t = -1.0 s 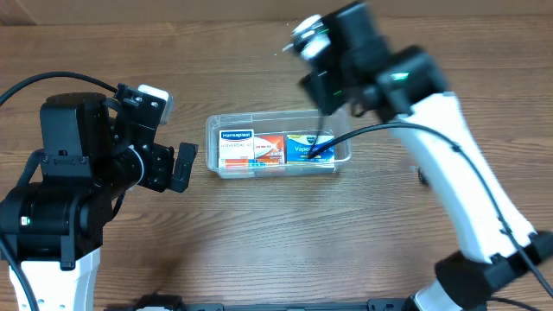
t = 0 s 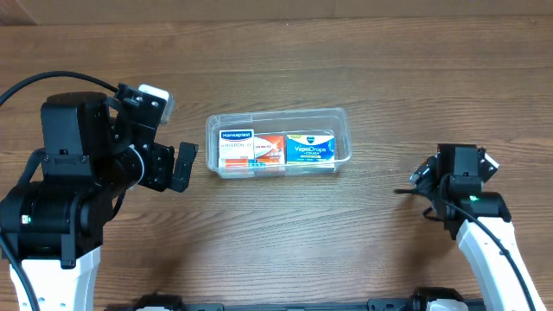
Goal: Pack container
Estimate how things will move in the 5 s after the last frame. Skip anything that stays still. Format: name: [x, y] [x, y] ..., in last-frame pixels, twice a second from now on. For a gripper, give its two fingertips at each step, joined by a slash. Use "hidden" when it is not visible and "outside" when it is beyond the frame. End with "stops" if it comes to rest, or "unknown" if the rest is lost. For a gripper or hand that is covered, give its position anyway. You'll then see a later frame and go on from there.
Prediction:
small dark bottle with white cap: [429, 174] hidden hidden hidden [407, 141] [347, 107] [268, 136] hidden [326, 117] hidden hidden
robot's right gripper: [429, 174]/[463, 202] [403, 170]/[438, 184] [408, 157]/[435, 165] [416, 156]/[428, 159] [413, 127]/[425, 130] [331, 117]/[340, 110] [264, 146]/[267, 133] [292, 135]/[296, 123] [324, 116]/[335, 114] [329, 120]/[343, 119] [324, 118]/[347, 117]

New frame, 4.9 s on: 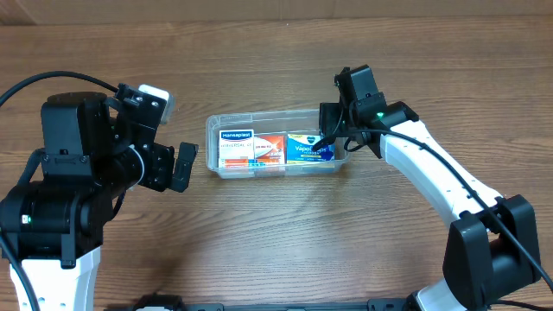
robot's left gripper: [143, 131]/[196, 148] [143, 131]/[196, 148] [143, 131]/[196, 148] [143, 131]/[196, 148] [143, 131]/[196, 148] [143, 131]/[196, 148] [143, 131]/[196, 148] [134, 140]/[191, 159] [142, 186]/[194, 192] [165, 191]/[207, 195] [172, 192]/[211, 195]
robot's right gripper: [323, 119]/[349, 118] [323, 117]/[357, 116] [360, 158]/[411, 152] [334, 147]/[380, 140] [344, 163]/[387, 154] [359, 190]/[401, 177] stops

